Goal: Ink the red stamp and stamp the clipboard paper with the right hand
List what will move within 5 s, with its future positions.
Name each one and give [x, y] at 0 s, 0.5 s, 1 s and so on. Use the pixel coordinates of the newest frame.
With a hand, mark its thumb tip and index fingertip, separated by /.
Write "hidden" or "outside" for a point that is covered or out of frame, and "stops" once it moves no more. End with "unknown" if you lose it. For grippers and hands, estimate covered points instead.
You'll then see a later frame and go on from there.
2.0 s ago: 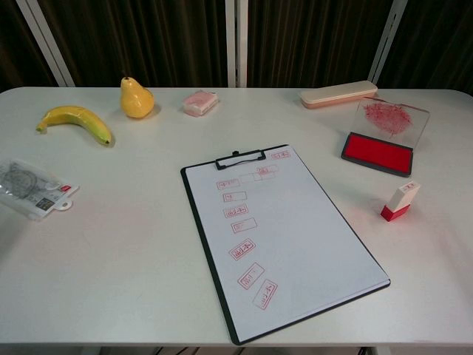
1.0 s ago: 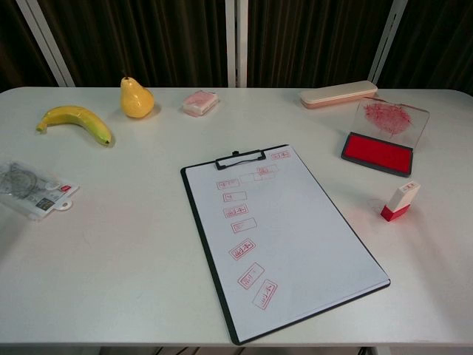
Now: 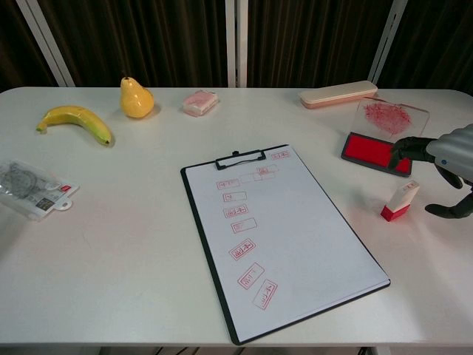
red and white stamp: [400, 201] [400, 201] [400, 201] [400, 201] [400, 201] [402, 193] [411, 155] [406, 134] [396, 138] [393, 141] [393, 142]
right robot hand: [426, 208]/[390, 168] [412, 207]/[390, 184] [409, 206]/[394, 190] [406, 200]/[397, 191] [406, 199]/[395, 190] [409, 191]/[398, 182] [419, 153]/[409, 142] [412, 132]/[403, 121] [400, 136]/[392, 125] [397, 141]/[389, 130] [396, 141]/[388, 130]

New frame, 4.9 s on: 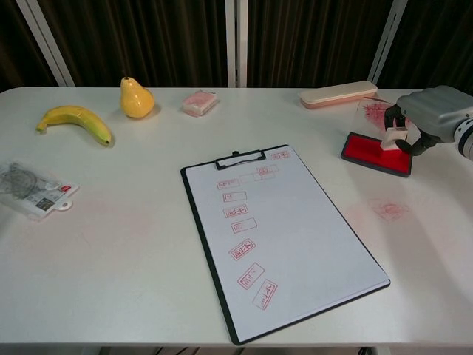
red and white stamp: [393, 142] [391, 141] [367, 96] [313, 130] [297, 147] [291, 149] [285, 150] [285, 153] [286, 153] [285, 153] [283, 135]
right robot hand: [396, 142]/[389, 131] [395, 140]/[387, 129] [373, 94]/[367, 77] [318, 127]/[309, 112] [301, 144]/[293, 130] [293, 147]/[285, 134] [288, 149]/[281, 135] [288, 151]/[281, 137] [289, 152]/[282, 138] [289, 153]/[282, 139] [287, 135]/[281, 118]

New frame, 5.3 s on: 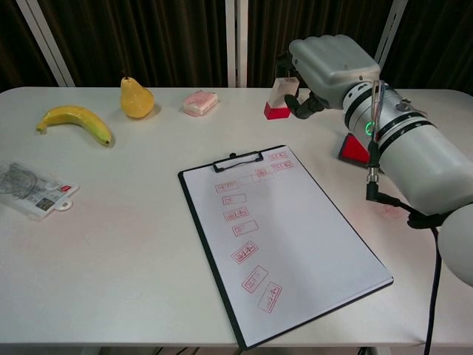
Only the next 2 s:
red and white stamp: [281, 98] [361, 149] [395, 183] [391, 194] [390, 196]
right robot hand: [285, 98]/[280, 77] [368, 147]/[358, 132] [402, 182]/[392, 167] [398, 193]/[387, 183] [400, 198]/[380, 175]

